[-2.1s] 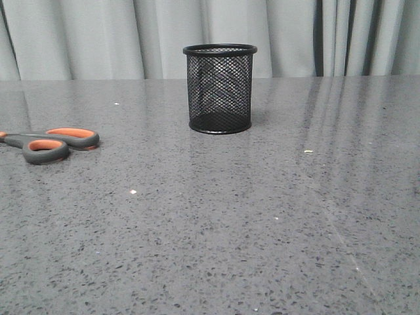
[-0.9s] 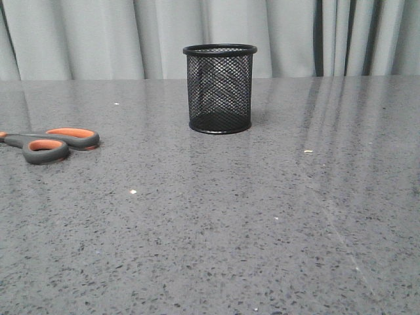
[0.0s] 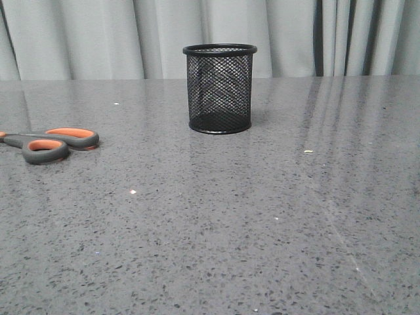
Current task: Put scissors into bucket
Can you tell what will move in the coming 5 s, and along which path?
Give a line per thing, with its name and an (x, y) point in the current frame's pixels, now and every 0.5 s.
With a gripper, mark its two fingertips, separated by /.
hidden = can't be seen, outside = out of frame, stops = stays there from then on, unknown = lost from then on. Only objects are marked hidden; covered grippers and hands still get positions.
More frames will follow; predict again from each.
robot's left gripper: outside outside outside outside outside outside outside outside outside (9, 114)/outside (13, 128)/outside

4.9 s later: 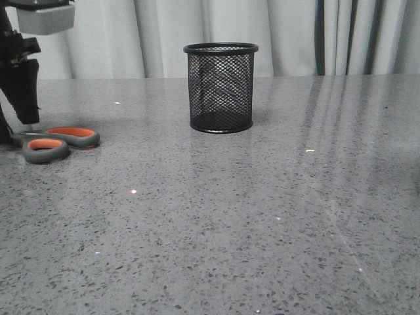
grey and orange scissors: (37, 142) (37, 142) (37, 142) (42, 140) (46, 139) (41, 112) (37, 91) hidden hidden hidden hidden
robot's left gripper: (11, 122)/outside (15, 130)/outside (14, 133)/outside (14, 133)/(1, 141) (15, 132)/(3, 139) (10, 112)/outside (5, 56)/outside outside outside outside outside

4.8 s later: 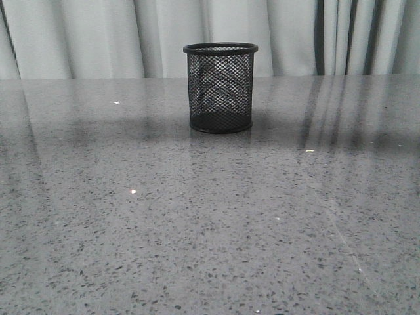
grey and orange scissors: hidden hidden hidden hidden hidden (228, 2) (239, 1) (233, 8) (235, 19) (237, 35) (240, 52)

